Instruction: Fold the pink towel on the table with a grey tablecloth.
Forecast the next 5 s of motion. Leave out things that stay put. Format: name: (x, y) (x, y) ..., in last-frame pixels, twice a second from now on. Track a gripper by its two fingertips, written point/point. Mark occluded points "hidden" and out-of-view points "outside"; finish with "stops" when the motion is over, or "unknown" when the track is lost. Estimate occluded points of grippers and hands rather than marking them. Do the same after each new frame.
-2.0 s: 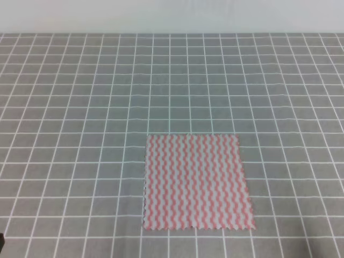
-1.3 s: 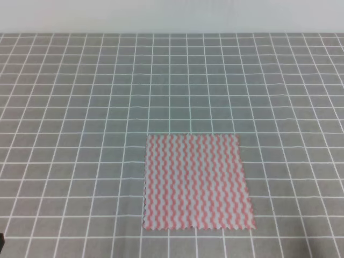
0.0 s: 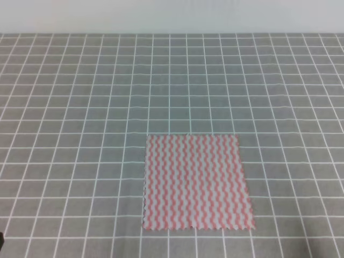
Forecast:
left gripper: outside outside outside (29, 198)/(18, 243) (75, 182)/(66, 212) (104, 182)/(94, 210) (108, 181)/(99, 212) (107, 181)/(98, 211) (107, 181)/(98, 211) (107, 181)/(98, 211) (117, 185)/(106, 220)
right gripper: outside outside outside outside (316, 201)/(314, 211) (269, 208)/(267, 220) (250, 206)/(246, 224) (246, 209)/(244, 229) (239, 202)/(240, 223) (237, 204)/(242, 223) (233, 191)/(239, 209)

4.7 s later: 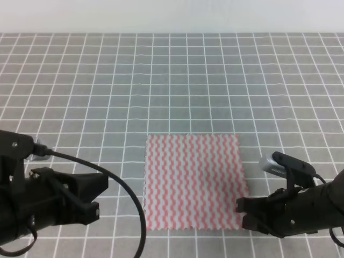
pink zigzag towel: (196, 183) (193, 178) (189, 172) (188, 169) stops
left gripper: (107, 181)/(98, 211) (123, 187)/(110, 226) (140, 194)/(122, 240) (158, 205)/(142, 247) (165, 224)/(142, 255) (161, 228)/(138, 257) (155, 228)/(138, 256) (151, 226)/(138, 254) (149, 223)/(136, 253) (147, 218)/(134, 251) (149, 207)/(135, 244)
right gripper: (236, 204)/(243, 223) (230, 182)/(236, 199) (224, 159)/(228, 175) (221, 151)/(226, 167) stops

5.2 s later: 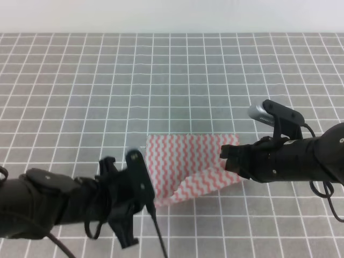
pink zigzag towel: (189, 168) (193, 164) (195, 162) (198, 161) (199, 161) (199, 160) (199, 158) (199, 158) (199, 157) (198, 156) (198, 155)
left gripper: (149, 203)/(136, 242) (150, 183)/(142, 220) (155, 173)/(147, 209) (159, 162)/(153, 199) (160, 160)/(154, 196) (161, 154)/(157, 189) (160, 152)/(157, 187) (161, 151)/(157, 185) (161, 146)/(159, 180) (160, 143)/(159, 176) (159, 142)/(158, 175)
right gripper: (221, 151)/(226, 166) (223, 147)/(229, 161) (229, 143)/(235, 158) (234, 139)/(240, 155) (231, 137)/(237, 153) (227, 133)/(233, 149) (224, 131)/(232, 147) (222, 131)/(230, 147) (219, 129)/(228, 145) (220, 125)/(228, 140) (222, 123)/(230, 138)

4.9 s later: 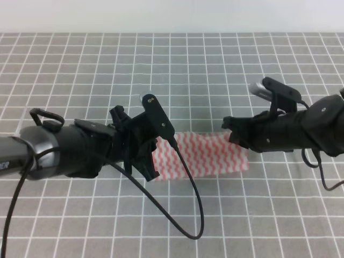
left gripper: (159, 142)/(157, 175) (159, 142)/(159, 175) (159, 143)/(160, 174) (159, 131)/(164, 159) (167, 125)/(171, 153) (167, 133)/(171, 160) (169, 134)/(178, 156) (165, 158)/(175, 179) (164, 158)/(173, 178) (164, 151)/(174, 172) (165, 144)/(168, 158)
right gripper: (223, 123)/(230, 138) (219, 124)/(227, 140) (219, 124)/(226, 140) (219, 124)/(227, 140) (219, 124)/(227, 140) (226, 114)/(228, 127) (212, 126)/(217, 140) (211, 139)/(216, 154) (216, 141)/(221, 157) (222, 146)/(227, 164) (230, 132)/(233, 150)

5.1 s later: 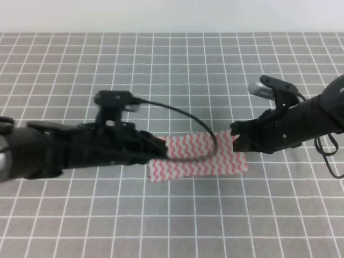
left gripper: (165, 142)/(167, 154) (164, 144)/(163, 152) (164, 147)/(161, 155) (168, 128)/(165, 136) (170, 126)/(170, 134) (166, 142)/(163, 157) (167, 146)/(163, 162) stops
right gripper: (231, 128)/(234, 146) (232, 125)/(235, 141) (233, 123)/(234, 138) (233, 123)/(234, 138) (232, 123)/(233, 139) (232, 123)/(233, 139) (233, 125)/(233, 141) (232, 132)/(232, 149) (231, 134)/(232, 151) stops

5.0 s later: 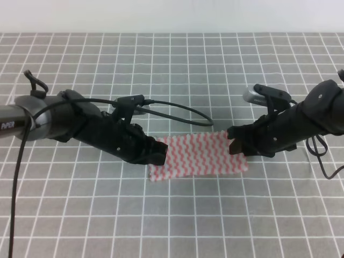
pink zigzag towel: (196, 155) (196, 155) (196, 153) (187, 154) (178, 155) (175, 157) stops
left gripper: (167, 146)/(163, 162) (167, 146)/(163, 162) (166, 145)/(163, 162) (156, 138)/(154, 153) (148, 132)/(147, 146) (148, 134)/(147, 148) (148, 134)/(147, 149) (149, 135)/(148, 151) (157, 143)/(160, 162) (166, 156)/(166, 173) (170, 146)/(168, 160)
right gripper: (228, 132)/(230, 150) (228, 133)/(233, 152) (225, 121)/(231, 139) (204, 115)/(208, 134) (185, 113)/(186, 132) (169, 121)/(172, 139) (163, 122)/(164, 141) (164, 122)/(160, 142) (178, 129)/(178, 150) (182, 137)/(186, 158) (184, 144)/(189, 166)

